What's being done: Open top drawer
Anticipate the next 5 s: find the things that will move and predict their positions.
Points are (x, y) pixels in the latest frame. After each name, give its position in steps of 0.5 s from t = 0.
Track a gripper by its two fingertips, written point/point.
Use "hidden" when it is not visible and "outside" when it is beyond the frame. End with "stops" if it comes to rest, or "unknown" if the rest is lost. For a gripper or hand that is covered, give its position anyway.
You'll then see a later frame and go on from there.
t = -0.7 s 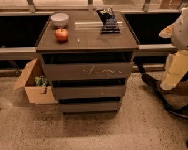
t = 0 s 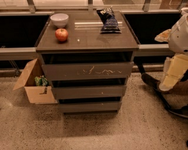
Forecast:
robot gripper with yellow fingers: (155, 39)/(163, 89) (145, 48)/(156, 91) (135, 56)/(148, 94) (128, 62)/(142, 94) (126, 61)/(141, 92) (124, 59)/(139, 88) (121, 56)/(136, 83) (119, 56)/(132, 82) (117, 58)/(129, 83) (115, 60)/(125, 85) (115, 62)/(120, 81)

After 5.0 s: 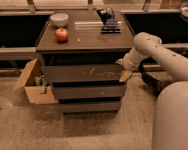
gray scratched drawer: (88, 70) (88, 74) (88, 77) (88, 77) (88, 77) (88, 77) (88, 77) (88, 78) (88, 80) (88, 83) (88, 84)
robot gripper with yellow fingers: (115, 62)/(120, 81) (118, 73)/(120, 81) (119, 77)/(120, 82) (118, 77)/(120, 82) (118, 77)/(120, 82) (113, 71)/(121, 90) (111, 73)/(124, 98) (110, 79)/(122, 100) (111, 84)/(118, 96) (113, 89)/(116, 96) (114, 91)/(117, 97)

